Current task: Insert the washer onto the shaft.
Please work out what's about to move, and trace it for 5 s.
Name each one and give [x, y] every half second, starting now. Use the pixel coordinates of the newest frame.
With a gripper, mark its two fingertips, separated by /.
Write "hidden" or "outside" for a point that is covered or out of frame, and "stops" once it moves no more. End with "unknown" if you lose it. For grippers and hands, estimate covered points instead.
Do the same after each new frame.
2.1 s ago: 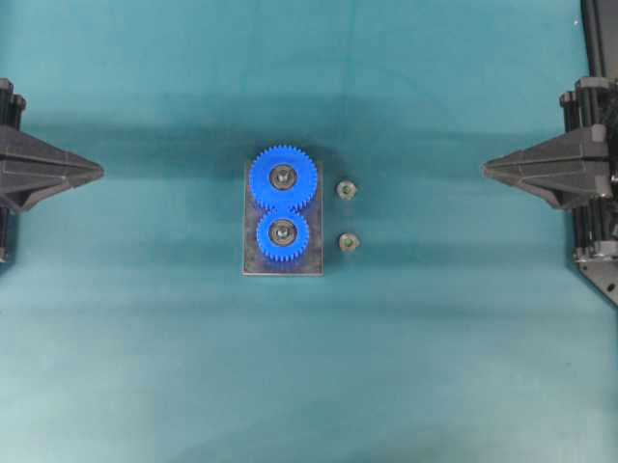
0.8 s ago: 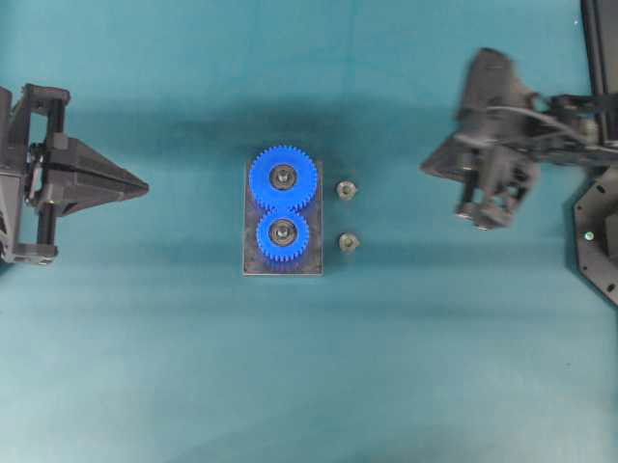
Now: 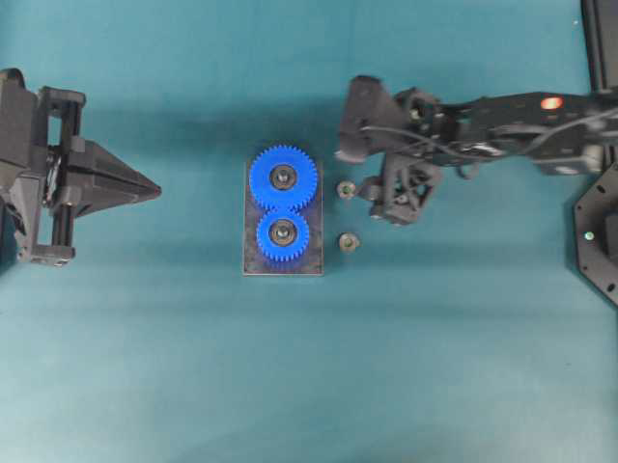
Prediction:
small metal washer: [347, 190] [347, 190] [347, 190] [347, 191] [347, 192] [343, 179] [309, 172] [286, 172] [281, 176] stops
robot's right gripper: [357, 196]/[367, 150] [342, 200]/[351, 156] [342, 210]/[350, 167] [344, 208]/[350, 176] [357, 204]/[361, 185] [352, 191]/[356, 171] [307, 179]/[311, 157] [289, 179]/[293, 157] [284, 184]/[288, 162] stops

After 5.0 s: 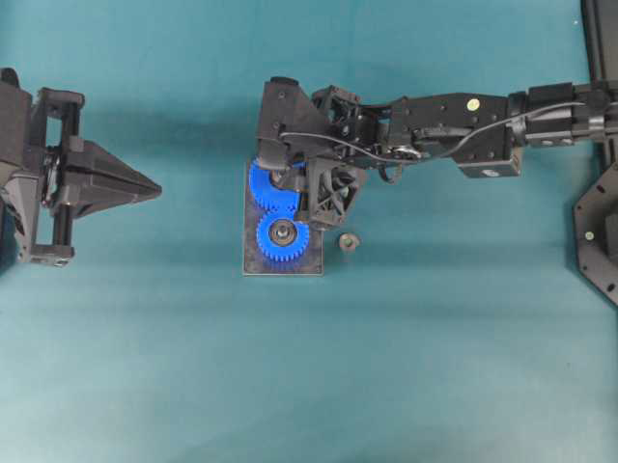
small metal washer: [349, 242] [349, 242] [349, 242] [349, 242] [349, 242] [349, 242] [341, 240] [322, 235] [303, 230] [284, 231] [281, 232]
robot's left gripper: [167, 190]/[167, 194] [167, 190]/[167, 193] [165, 189]/[165, 192] [163, 188]/[163, 191] [156, 185]/[156, 188] [152, 183]/[152, 187] stops
robot's right gripper: [283, 184]/[286, 162] [282, 187]/[291, 134] [345, 239]/[347, 188] [358, 263]/[358, 215] [353, 263]/[353, 223] [353, 263]/[354, 228] [351, 254]/[353, 233] [341, 248]/[343, 227] [307, 240]/[309, 217] [288, 242]/[289, 219] [286, 242]/[287, 220]

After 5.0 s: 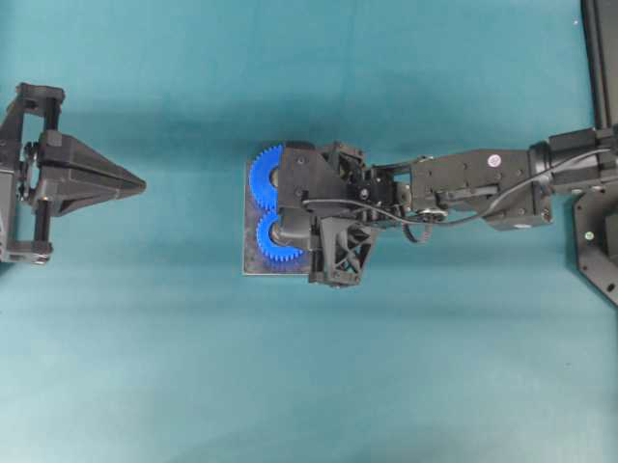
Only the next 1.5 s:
robot's right gripper: [286, 242]/[287, 220] [285, 241]/[287, 218] [285, 239]/[287, 216] [281, 247]/[286, 195]

